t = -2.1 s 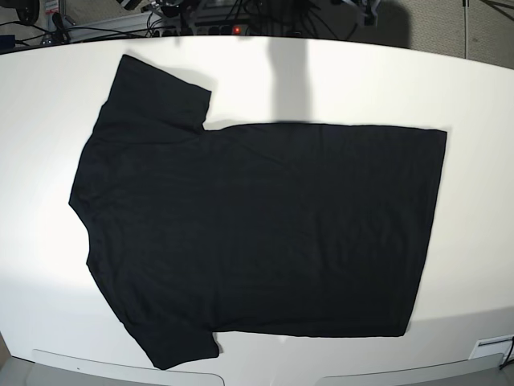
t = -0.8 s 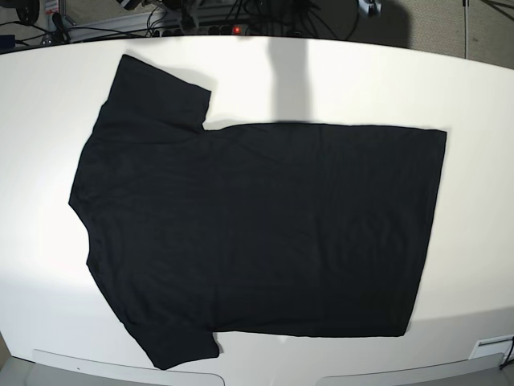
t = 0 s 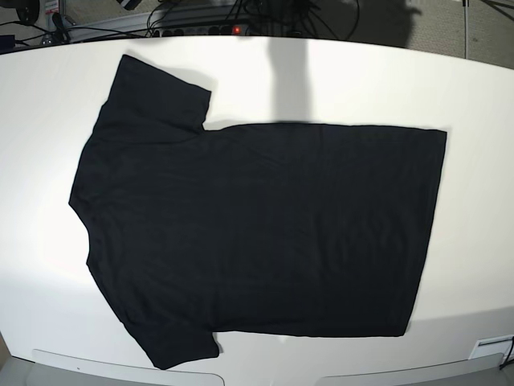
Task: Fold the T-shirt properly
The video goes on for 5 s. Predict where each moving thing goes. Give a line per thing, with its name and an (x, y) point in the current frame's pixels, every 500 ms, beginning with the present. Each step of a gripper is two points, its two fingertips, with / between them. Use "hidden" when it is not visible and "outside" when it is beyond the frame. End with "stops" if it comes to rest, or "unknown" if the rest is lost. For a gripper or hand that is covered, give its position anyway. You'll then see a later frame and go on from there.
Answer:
robot's left gripper: outside (448, 93)/(422, 77) (411, 123)/(400, 98) (428, 135)/(422, 111) (426, 147)/(423, 124) (421, 123)/(420, 122) (413, 120)/(413, 119) stops
robot's right gripper: outside outside outside/(154, 8) (157, 6)/(145, 16) (149, 13)/(136, 23) (138, 26)/(126, 36) (133, 65)/(120, 85) (99, 80)/(89, 99) (124, 83)/(117, 102) (135, 83)/(128, 102) (140, 92)/(137, 101)

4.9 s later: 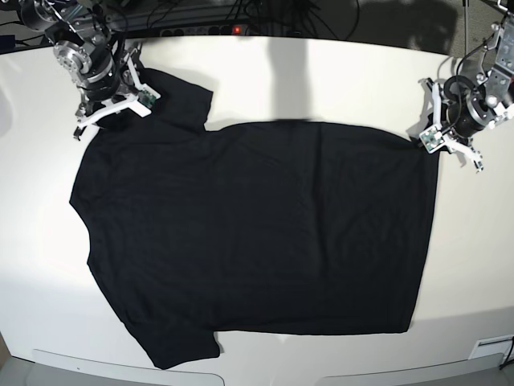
black T-shirt: (246, 219) (246, 218) (246, 184) (247, 186) (250, 198) (252, 208) (252, 212) (253, 216) (253, 216) (253, 216) (252, 205)
robot's left gripper: (412, 120)/(412, 119) (408, 120)/(407, 119) (408, 72)/(407, 71) (446, 112)/(445, 111) (430, 149)/(429, 148) (439, 173)/(438, 172) (436, 175)/(435, 174) (443, 186)/(431, 178) (435, 201)/(431, 199) (412, 174)/(412, 174) (415, 145)/(415, 145)
robot's right gripper: (141, 90)/(134, 108) (121, 110)/(121, 111) (113, 75)/(112, 75) (112, 86)/(111, 87) (124, 138)/(123, 138) (111, 172)/(110, 173) (128, 193)/(128, 193) (130, 192)/(116, 203) (134, 216)/(124, 223) (130, 182)/(130, 182) (137, 146)/(137, 146)

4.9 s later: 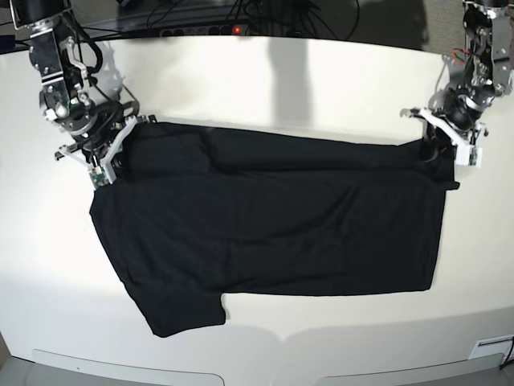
black T-shirt: (253, 213) (250, 174) (251, 158) (253, 146) (253, 142) (255, 138) stops
robot's left gripper: (415, 153)/(415, 153) (414, 100)/(414, 100) (433, 73)/(433, 73) (438, 81)/(438, 81) (449, 120)/(449, 120) (430, 112)/(430, 112) (430, 88)/(430, 88) (439, 154)/(427, 149) (452, 220)/(439, 219) (440, 223)/(428, 225) (422, 215)/(421, 216)
robot's right gripper: (136, 156)/(136, 157) (118, 107)/(118, 107) (129, 81)/(129, 81) (130, 77)/(130, 77) (85, 106)/(85, 106) (81, 131)/(81, 131) (76, 173)/(75, 173) (81, 175)/(81, 175) (87, 161)/(87, 162) (86, 165)/(86, 165) (84, 181)/(83, 181)

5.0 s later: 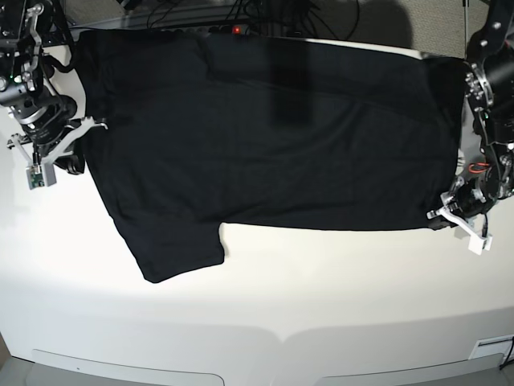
black T-shirt: (257, 136) (257, 136) (257, 136) (257, 137) (257, 138) (257, 138) (257, 138) (257, 138) (257, 138) (260, 131) (267, 115)
robot's left gripper: (422, 215)/(421, 216) (427, 222)/(426, 222) (422, 219)/(421, 219) (421, 217)/(420, 217) (421, 217)/(420, 217) (421, 217)/(420, 217) (421, 216)/(420, 216) (421, 216)/(420, 216) (423, 220)/(422, 220) (434, 214)/(433, 214) (456, 184)/(455, 183)
robot's right gripper: (84, 181)/(83, 181) (102, 219)/(88, 223) (116, 261)/(104, 264) (141, 242)/(129, 246) (144, 249)/(131, 253) (148, 261)/(132, 266) (147, 249)/(130, 254) (141, 243)/(140, 243) (144, 246)/(143, 246) (145, 242)/(144, 243) (102, 206)/(101, 207)

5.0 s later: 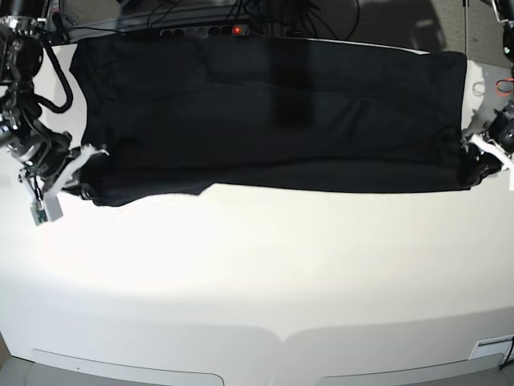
black T-shirt: (267, 115) (267, 98) stops
robot's left gripper: (456, 184)/(455, 183) (448, 140)/(447, 139) (447, 115)/(446, 115) (475, 130)/(458, 124) (478, 113)/(464, 112) (467, 102)/(457, 104) (471, 105)/(461, 106) (459, 105)/(443, 102) (468, 116)/(453, 113) stops
robot's right gripper: (102, 206)/(101, 207) (96, 141)/(95, 142) (110, 116)/(110, 116) (115, 112)/(99, 118) (113, 133)/(96, 139) (108, 161)/(91, 167) stops

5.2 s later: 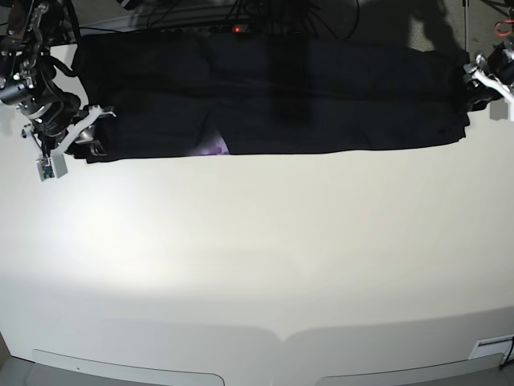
black T-shirt: (269, 95) (269, 95) (275, 96) (325, 100) (315, 100) (293, 99) (286, 98) stops
robot's left gripper: (462, 108)/(448, 108) (447, 104)/(436, 104) (452, 110)/(450, 110) (496, 129)/(493, 129) (468, 141)/(466, 140) (395, 118)/(393, 117) (343, 121)/(339, 120) (314, 113)/(299, 103) (354, 137)/(338, 128) (402, 135)/(384, 128) (403, 130)/(385, 123)
robot's right gripper: (108, 162)/(91, 167) (108, 162)/(91, 167) (110, 162)/(93, 168) (190, 146)/(175, 156) (228, 123)/(213, 135) (228, 123)/(213, 136) (228, 123)/(213, 136) (228, 123)/(213, 135) (228, 121)/(213, 134) (187, 123)/(173, 133) (157, 106)/(144, 114)

